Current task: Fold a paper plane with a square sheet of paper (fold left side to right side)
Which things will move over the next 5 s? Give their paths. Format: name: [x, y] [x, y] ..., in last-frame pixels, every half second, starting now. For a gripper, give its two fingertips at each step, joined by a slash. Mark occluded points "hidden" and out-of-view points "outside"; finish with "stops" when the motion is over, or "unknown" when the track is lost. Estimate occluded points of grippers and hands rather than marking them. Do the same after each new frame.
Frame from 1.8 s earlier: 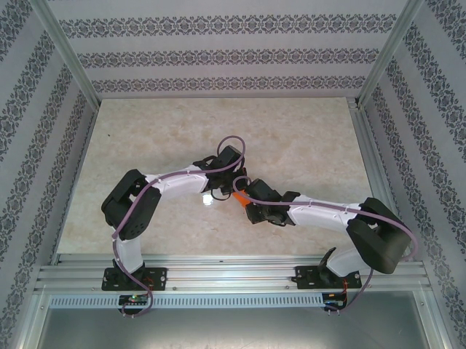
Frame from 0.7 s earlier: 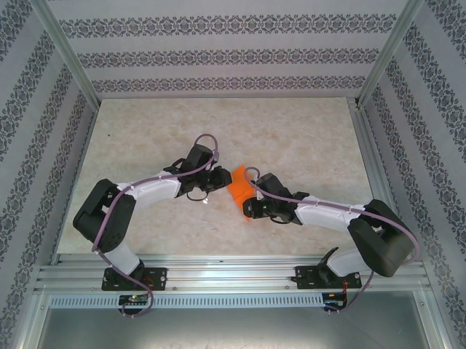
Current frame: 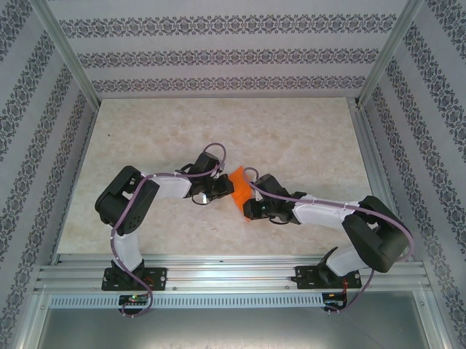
robot's left gripper: [232, 192]/[233, 191] [233, 192]/[233, 192] [233, 191]/[233, 191] [229, 189]/[235, 186] [233, 187]/[234, 186] [233, 190]/[233, 189] [232, 189]/[234, 188] [234, 179]/[242, 178] [244, 203]/[252, 202] [242, 205]/[247, 205] [239, 206]/[241, 206]
robot's right gripper: [244, 211]/[248, 211] [246, 213]/[246, 213] [246, 210]/[247, 209] [249, 212]/[249, 212] [247, 213]/[247, 213] [245, 213]/[247, 212] [246, 195]/[257, 193] [261, 188]/[269, 191] [253, 191]/[259, 194] [250, 189]/[254, 191] [246, 186]/[250, 188]

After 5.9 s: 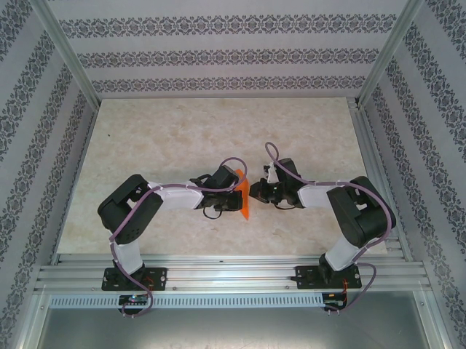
orange folded paper: [238, 192] [235, 192] [231, 193] [226, 193] [226, 194] [226, 194] [224, 194] [221, 191] [219, 188] stops
robot's left gripper: [239, 206]/[240, 206] [240, 205]/[240, 205] [230, 203]/[236, 203] [222, 191]/[234, 188] [231, 190]/[234, 189] [224, 197]/[224, 197] [223, 195]/[223, 195] [220, 194]/[220, 194] [218, 194]/[218, 194] [220, 192]/[220, 192] [221, 191]/[221, 191]
robot's right gripper: [248, 194]/[248, 194] [241, 196]/[242, 196] [240, 198]/[240, 199] [239, 199]/[240, 199] [240, 199]/[240, 199] [240, 197]/[243, 199] [238, 203]/[242, 204] [238, 210]/[243, 211] [236, 210]/[241, 210] [228, 206]/[231, 206] [226, 207]/[228, 207]

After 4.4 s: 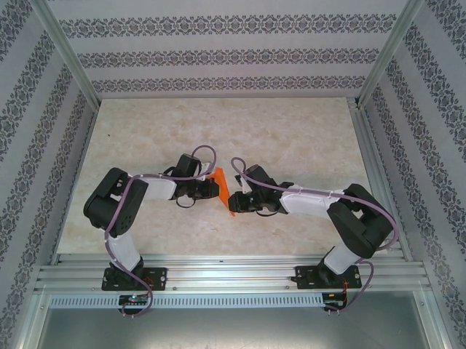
robot's left gripper: [219, 193]/[219, 193] [221, 191]/[221, 191] [221, 190]/[221, 190] [222, 189]/[222, 189] [211, 174]/[214, 173] [231, 186]/[231, 186] stops
robot's right gripper: [229, 207]/[233, 207] [226, 206]/[228, 206] [226, 208]/[229, 208] [228, 210]/[230, 210] [228, 210]/[230, 210] [228, 210]/[230, 210] [228, 210]/[230, 210] [232, 216]/[234, 216] [235, 206]/[237, 206] [229, 208]/[232, 208] [229, 209]/[231, 209]

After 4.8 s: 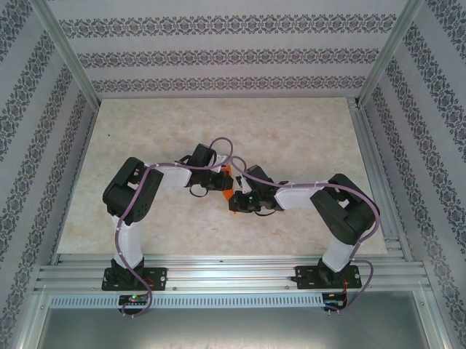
orange folded paper: [226, 185] [226, 185] [226, 186] [226, 187] [226, 188] [227, 188] [228, 188] [234, 189] [234, 188] [237, 190] [248, 166]
robot's left gripper: [232, 186]/[232, 186] [230, 178]/[231, 178] [229, 167]/[232, 166] [221, 150]/[224, 149] [193, 132]/[200, 132] [161, 170]/[174, 166] [157, 177]/[171, 172] [158, 179]/[173, 174] [159, 180]/[174, 175] stops
robot's right gripper: [229, 209]/[232, 209] [228, 208]/[230, 208] [227, 207]/[230, 207] [227, 210]/[230, 210] [230, 195]/[242, 194] [213, 193]/[223, 188] [225, 201]/[236, 196] [235, 198]/[243, 196] [236, 196]/[241, 195] [239, 198]/[240, 198] [251, 176]/[251, 176]

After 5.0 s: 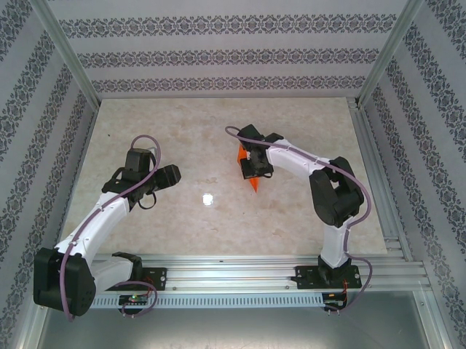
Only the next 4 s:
robot's left gripper: [161, 179]/[177, 174] [162, 179]/[178, 173] [162, 179]/[178, 174] [163, 178]/[179, 173] [160, 175]/[179, 169] [134, 174]/[159, 167] [123, 177]/[151, 173] [133, 170]/[159, 170] [142, 159]/[167, 161]
robot's right gripper: [251, 175]/[251, 175] [245, 178]/[248, 177] [248, 175]/[248, 175] [246, 175]/[250, 174] [254, 157]/[264, 155] [308, 162]/[335, 167] [318, 166]/[343, 173] [312, 153]/[336, 157] [312, 149]/[337, 153]

